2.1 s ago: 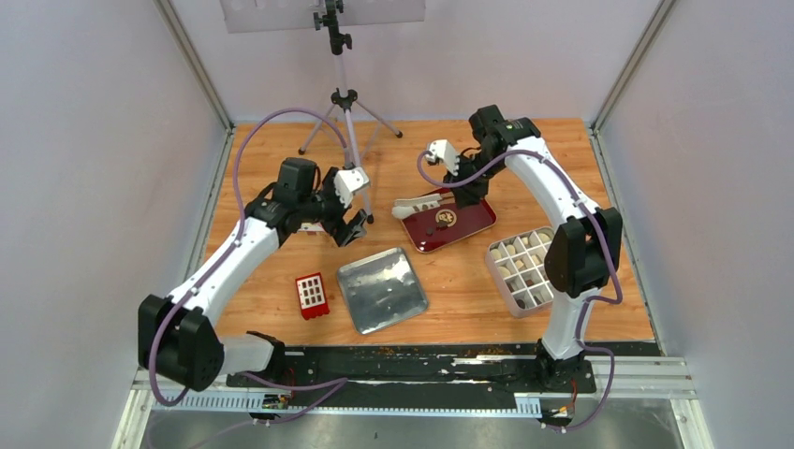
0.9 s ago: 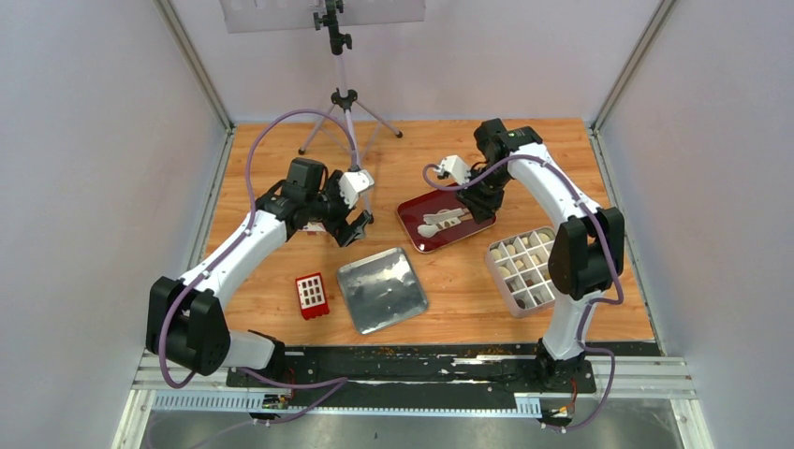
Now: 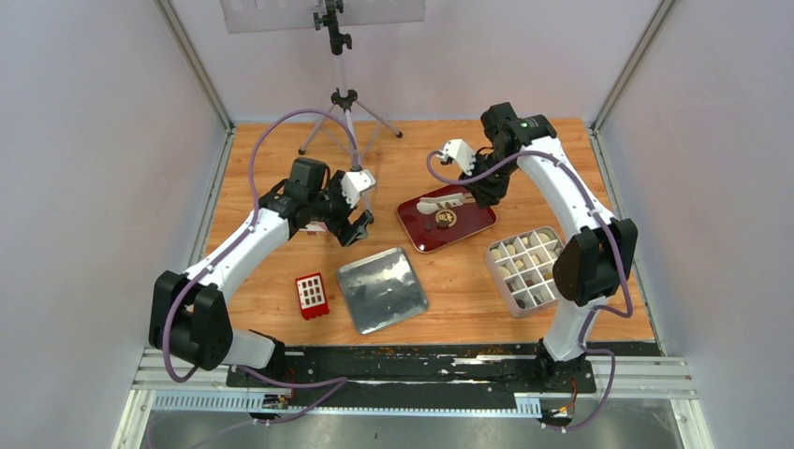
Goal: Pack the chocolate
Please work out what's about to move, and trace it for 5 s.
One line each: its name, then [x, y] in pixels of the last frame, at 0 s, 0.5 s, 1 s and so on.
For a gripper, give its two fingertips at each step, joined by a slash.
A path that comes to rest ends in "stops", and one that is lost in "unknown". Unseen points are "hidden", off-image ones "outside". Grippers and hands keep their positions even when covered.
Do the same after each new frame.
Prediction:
metal tongs with white tips: [455, 200] [456, 204] [454, 210] [451, 224] [452, 230] [453, 234] [454, 235] [448, 228] [444, 223] [440, 219] [438, 216]
small dark chocolate: [428, 229] hidden hidden [428, 233] [427, 241] stops
robot's left gripper: [351, 209]/[367, 235] [354, 209]/[370, 234] [354, 208]/[370, 234] [354, 208]/[370, 234] [413, 205]/[414, 238] [452, 214]/[450, 234] [446, 233]/[445, 240] [442, 219]/[442, 219] [428, 211]/[428, 211] stops
robot's right gripper: [481, 206]/[483, 200] [482, 209]/[484, 203] [476, 212]/[478, 205] [473, 214]/[476, 205] [493, 181]/[505, 170] [501, 187]/[511, 180] [494, 193]/[503, 186] [486, 187]/[494, 176] [480, 204]/[484, 180] [464, 219]/[458, 192] [456, 227]/[450, 208]

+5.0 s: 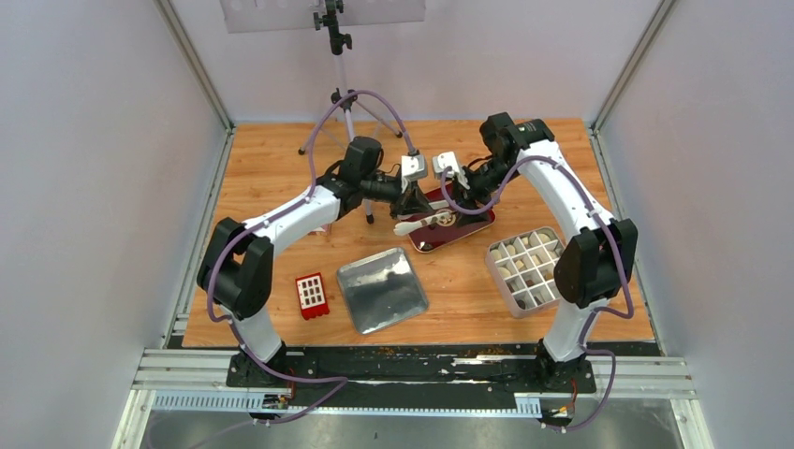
metal tongs with white tips: [438, 216] [445, 211] [451, 206] [450, 210] [449, 214] [448, 216] [448, 210] [448, 209] [448, 208] [454, 207] [462, 204]
robot's left gripper: [432, 209]/[432, 209] [408, 181]/[417, 209] [348, 207]/[365, 235] [404, 194]/[407, 231] [424, 199]/[422, 221] [427, 208]/[426, 217] [429, 202]/[429, 211] [430, 199]/[430, 209] [431, 200]/[431, 209] [417, 179]/[421, 214] [344, 195]/[363, 227]
robot's right gripper: [455, 226]/[450, 209] [458, 221]/[456, 210] [460, 215]/[459, 205] [442, 218]/[442, 209] [436, 221]/[437, 214] [436, 225]/[442, 205] [441, 224]/[445, 216] [439, 219]/[445, 211] [440, 212]/[443, 209] [446, 212]/[449, 209] [468, 208]/[469, 203]

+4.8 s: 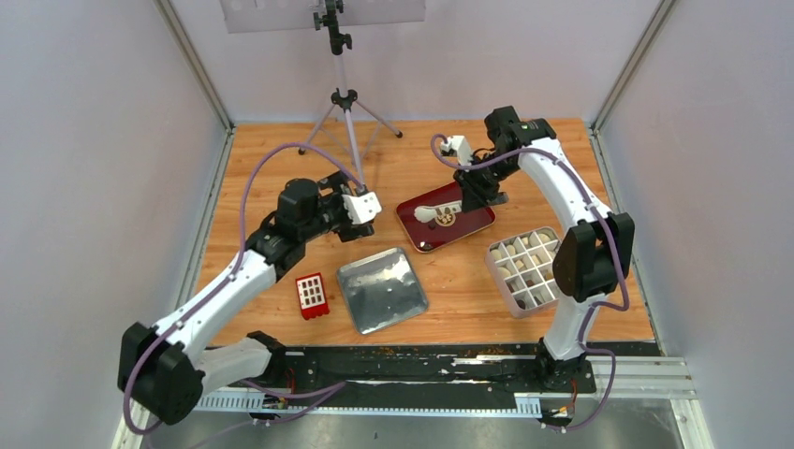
metal tongs with white tips: [459, 207] [463, 203] [461, 205] [459, 207] [462, 206] [466, 202] [530, 225] [572, 255] [596, 279] [589, 274] [583, 257]
robot's left gripper: [353, 182]/[369, 216] [338, 204]/[359, 233] [335, 203]/[355, 232] [336, 204]/[357, 232] [336, 204]/[357, 233] [339, 205]/[359, 233] [345, 210]/[364, 238] [352, 209]/[370, 237] [353, 210]/[370, 237] [352, 213]/[370, 240] [353, 216]/[370, 244]
robot's right gripper: [463, 211]/[465, 206] [468, 201]/[469, 193] [465, 213]/[467, 205] [465, 211]/[467, 203] [468, 214]/[469, 210] [470, 205]/[471, 200] [532, 218]/[534, 214] [609, 279]/[611, 273] [615, 279]/[617, 273] [606, 279]/[607, 271] [608, 259]/[609, 251]

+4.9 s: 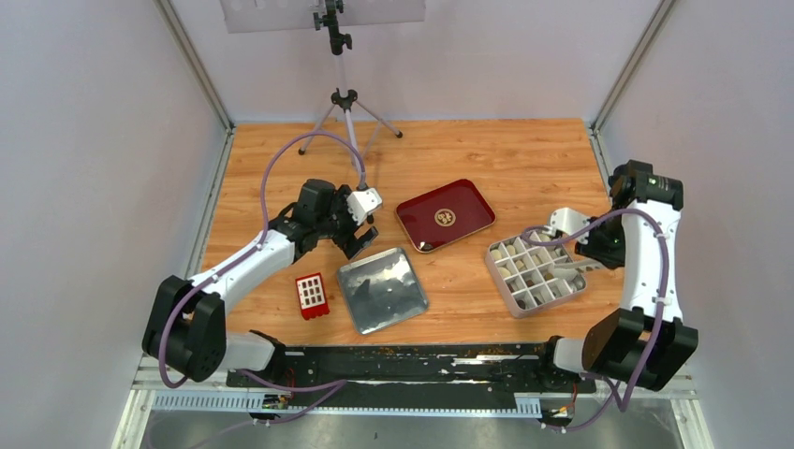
metal tongs with white tips: [592, 264] [517, 212] [453, 218] [452, 220] [448, 227] [448, 225] [448, 220] [453, 220] [455, 226] [452, 226] [438, 211]
robot's left gripper: [353, 216]/[370, 243] [349, 217]/[366, 244] [335, 221]/[355, 249] [332, 226]/[352, 253] [329, 227]/[350, 254] [331, 227]/[352, 254] [333, 228]/[353, 255] [333, 230]/[353, 257] [333, 229]/[353, 257] [334, 230]/[353, 258] [370, 208]/[379, 243]
robot's right gripper: [609, 267]/[610, 259] [521, 208]/[521, 202] [460, 220]/[458, 213] [461, 220]/[459, 211] [462, 228]/[460, 220] [463, 222]/[461, 215] [461, 217]/[459, 209] [468, 216]/[465, 207] [472, 220]/[468, 211] [472, 219]/[468, 211] [447, 210]/[447, 202]

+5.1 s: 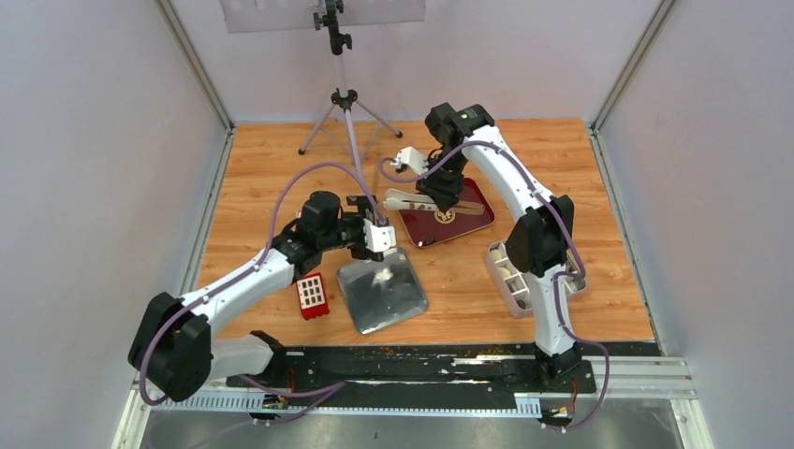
metal tongs with white tips: [433, 205] [433, 210] [435, 205] [437, 196] [443, 203] [453, 229] [454, 255] [456, 263] [459, 260] [454, 250] [443, 234]
robot's left gripper: [379, 203]/[383, 238] [408, 184]/[399, 210] [412, 185]/[411, 193] [411, 184]/[412, 200] [354, 199]/[366, 233] [347, 212]/[363, 243] [367, 207]/[375, 240] [444, 215]/[442, 240] [452, 263]/[455, 275] [451, 261]/[451, 261] [415, 228]/[415, 228]
robot's right gripper: [443, 211]/[444, 203] [431, 215]/[433, 209] [432, 212]/[435, 203] [436, 209]/[438, 204] [469, 210]/[471, 201] [480, 216]/[479, 205] [478, 200]/[483, 189] [504, 153]/[522, 143] [506, 176]/[521, 169] [506, 184]/[520, 175] [483, 179]/[490, 159]

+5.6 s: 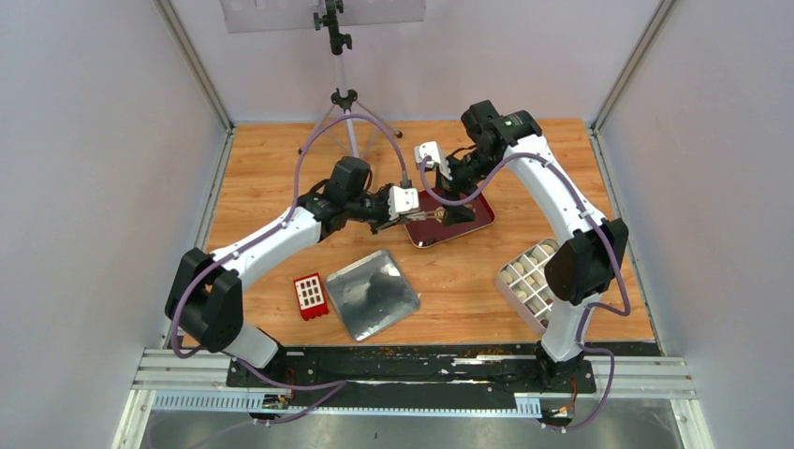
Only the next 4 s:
metal tongs with white tips: [429, 216] [432, 207] [430, 213] [420, 235] [415, 245] [412, 250] [405, 243] stops
robot's left gripper: [409, 218]/[409, 220] [411, 208]/[412, 212] [393, 190]/[404, 225] [350, 223]/[361, 257] [392, 210]/[388, 234] [399, 228]/[390, 248] [395, 241]/[393, 245] [392, 225]/[391, 228] [397, 238]/[397, 240]
robot's right gripper: [444, 225]/[437, 192] [441, 222]/[437, 202] [440, 214]/[439, 204] [442, 209]/[443, 195] [464, 211]/[471, 196] [465, 219]/[473, 204] [466, 220]/[474, 204] [457, 207]/[470, 173] [445, 234]/[435, 205]

